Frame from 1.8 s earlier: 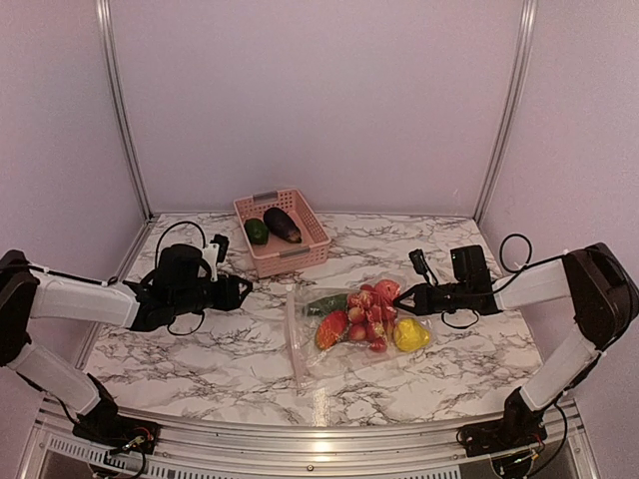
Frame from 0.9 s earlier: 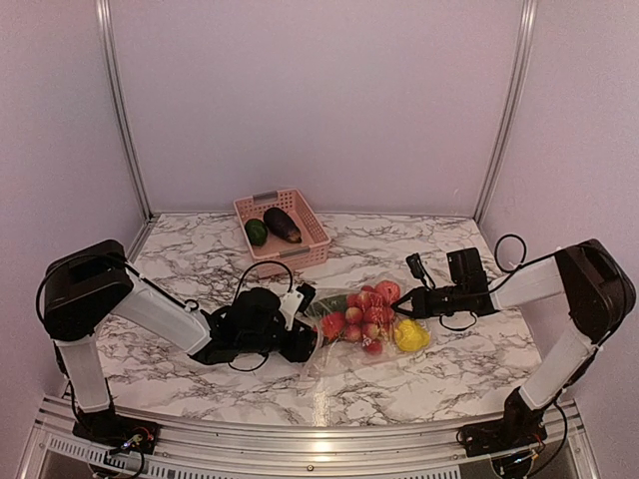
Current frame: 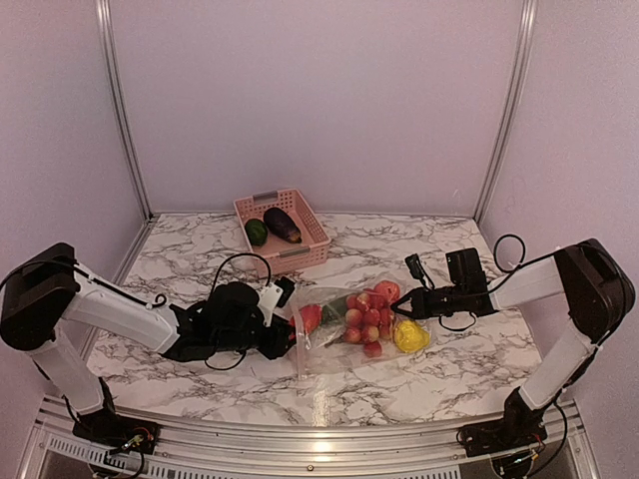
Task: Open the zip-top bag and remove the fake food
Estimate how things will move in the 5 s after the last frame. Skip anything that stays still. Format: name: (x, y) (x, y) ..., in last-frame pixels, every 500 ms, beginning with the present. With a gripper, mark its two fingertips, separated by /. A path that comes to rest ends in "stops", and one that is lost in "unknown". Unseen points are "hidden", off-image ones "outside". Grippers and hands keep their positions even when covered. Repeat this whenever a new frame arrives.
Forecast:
red-orange mango: (305, 321) (275, 264) (257, 218) (259, 197) (259, 198) (259, 212) stops
dark purple eggplant: (283, 225) (283, 225) (283, 225) (283, 225) (283, 225) (286, 225) (291, 226) (296, 225) stops
robot's left gripper: (290, 327)/(303, 335) (252, 301)/(266, 306) (249, 215)/(263, 215) (247, 199)/(260, 198) (251, 202)/(265, 201) (236, 204)/(260, 204) (222, 231)/(244, 231) (228, 303)/(244, 307) (273, 325)/(284, 334) (308, 310)/(320, 323) (319, 314)/(327, 323)

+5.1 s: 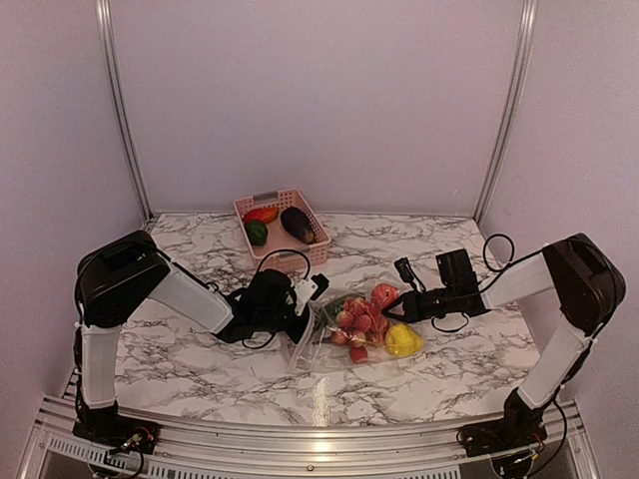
green cucumber: (333, 308) (303, 310) (260, 304) (252, 260) (260, 204) (270, 193) (276, 207) (276, 228) (278, 235) stops
robot's left gripper: (317, 315)/(325, 323) (282, 317)/(291, 325) (238, 323)/(247, 329) (230, 274)/(241, 276) (249, 206)/(261, 205) (261, 205)/(271, 202) (265, 214)/(275, 211) (258, 223)/(280, 217) (237, 220)/(261, 214) (224, 288)/(242, 285) (266, 331)/(274, 332)

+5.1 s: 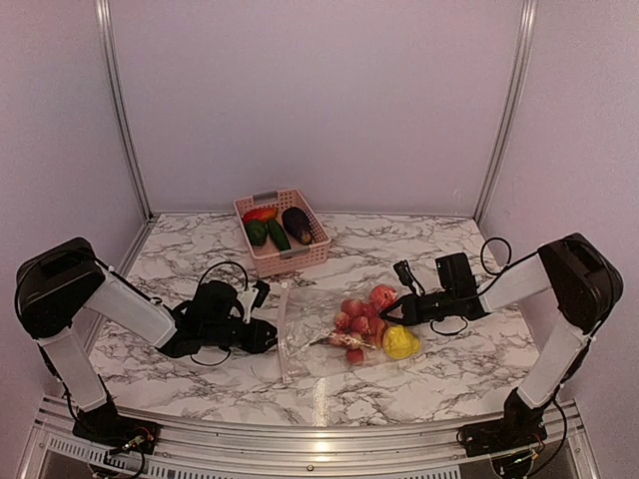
clear zip-top bag: (344, 330) (350, 333) (354, 333) (353, 330) (350, 324) (353, 318) (351, 324) (348, 331) stops
bunch of red lychees: (356, 328) (352, 330) (350, 330) (332, 330) (301, 328) (264, 298) (260, 247) (270, 203) (298, 208) (299, 227) (294, 234)
robot's left gripper: (275, 334)/(283, 336) (310, 332)/(319, 339) (319, 338)/(329, 353) (310, 345)/(311, 347) (278, 342)/(280, 343) (242, 317)/(244, 318) (225, 256)/(227, 257) (256, 211)/(258, 211) (279, 217)/(281, 217) (280, 235)/(281, 235) (263, 228)/(277, 230)
robot's right gripper: (381, 316)/(381, 316) (377, 317)/(377, 317) (376, 317)/(376, 317) (377, 315)/(377, 315) (390, 304)/(390, 304) stops

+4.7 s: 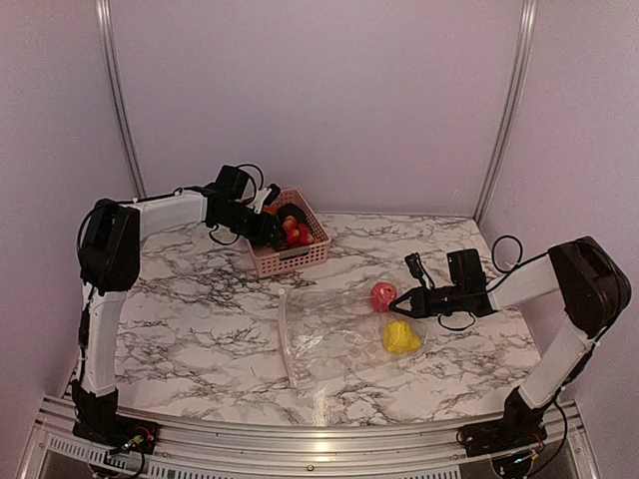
clear zip-top bag: (348, 331) (348, 331) (343, 333) (338, 333) (333, 328) (334, 328) (336, 332) (334, 330) (334, 330) (338, 329) (342, 327)
round red fruit: (383, 296) (383, 296) (378, 302) (368, 310) (337, 324) (315, 331) (324, 323) (322, 325) (323, 323) (309, 327) (277, 330)
yellow pear: (400, 337) (400, 337) (397, 339) (388, 339) (363, 338) (347, 338) (348, 342) (345, 340) (341, 343) (344, 345) (352, 345)
robot's left gripper: (273, 234)/(283, 237) (252, 223)/(266, 225) (259, 317)/(265, 319) (286, 330)/(291, 331) (295, 331)/(304, 330) (298, 331)/(309, 330) (307, 330)/(322, 332) (306, 326)/(322, 325) (313, 320)/(330, 318) (303, 327)/(317, 326) (272, 329)/(286, 329)
robot's right gripper: (391, 306)/(391, 306) (389, 307)/(389, 307) (388, 308)/(388, 308) (379, 309)/(379, 309) (365, 293)/(365, 293) (360, 303)/(360, 303) (357, 316)/(357, 316) (352, 319)/(352, 319) (341, 327)/(341, 327) (347, 330)/(347, 330) (365, 320)/(365, 320)

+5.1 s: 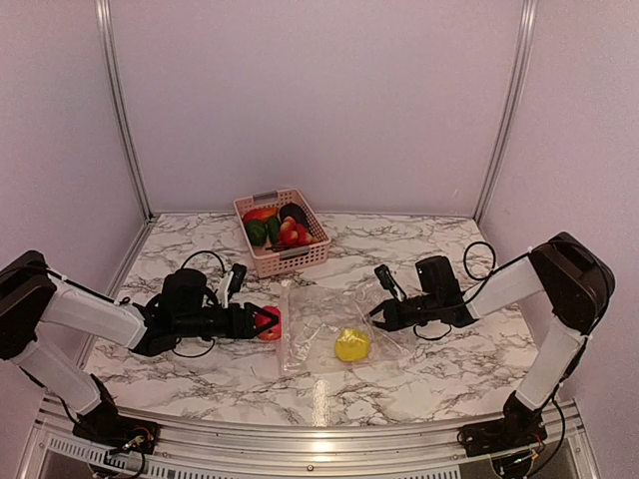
clear zip-top bag: (340, 327) (339, 328) (337, 329) (336, 330) (334, 331) (334, 332) (337, 333) (341, 336) (345, 340) (352, 344) (341, 342)
round red fruit: (267, 323) (247, 228) (257, 212) (261, 234) (264, 249) stops
yellow pear: (352, 345) (352, 345) (350, 346) (348, 347) (345, 347) (345, 348) (345, 350) (348, 353) (351, 356) (351, 358) (318, 360)
robot's left gripper: (263, 319)/(276, 319) (237, 227)/(253, 222) (247, 210)/(266, 207) (246, 226)/(270, 223) (229, 240)/(252, 236) (238, 323)/(252, 323) (277, 340)/(285, 340) (318, 339)/(333, 344) (328, 342)/(341, 358) (346, 341)/(360, 362) (322, 346)/(330, 358)
robot's right gripper: (365, 319)/(365, 319) (364, 319)/(364, 319) (363, 320)/(363, 320) (361, 316)/(362, 316) (363, 306)/(373, 304) (374, 325)/(386, 323) (373, 333)/(382, 332) (365, 339)/(365, 339) (362, 335)/(362, 335) (351, 341)/(351, 341) (361, 336)/(361, 336)

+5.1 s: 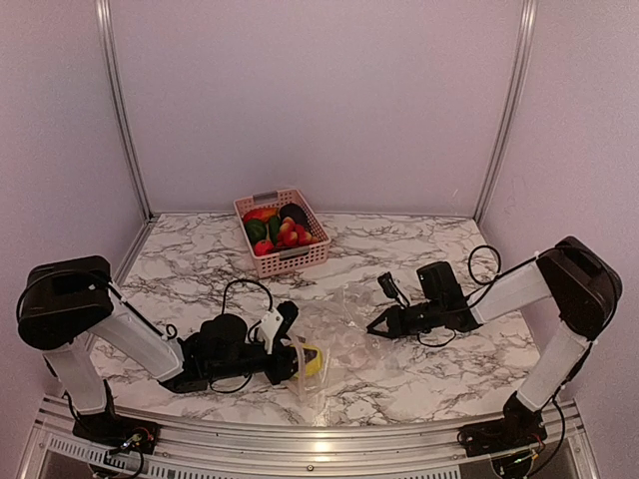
clear zip-top bag: (336, 341) (337, 325) (340, 320) (340, 318) (338, 313) (333, 302) (322, 301) (312, 313) (289, 299) (277, 279) (283, 286)
yellow pear: (306, 360) (271, 339) (236, 247) (252, 211) (264, 218) (270, 222) (271, 224) hidden hidden (271, 224) (271, 224)
robot's left gripper: (306, 343)/(315, 354) (265, 321)/(275, 326) (227, 232)/(238, 230) (244, 198)/(256, 196) (260, 206)/(273, 204) (251, 207)/(275, 204) (295, 186)/(313, 194) (334, 229)/(345, 240) (318, 241)/(318, 241) (295, 223)/(295, 224) (289, 219)/(289, 219)
robot's right gripper: (368, 329)/(368, 329) (383, 318)/(383, 318) (387, 315)/(387, 315) (387, 312)/(387, 312) (386, 306)/(386, 306) (387, 286)/(387, 286) (379, 281)/(379, 281) (368, 289)/(368, 289) (368, 293)/(372, 285) (372, 290)/(372, 290) (368, 300)/(376, 288)

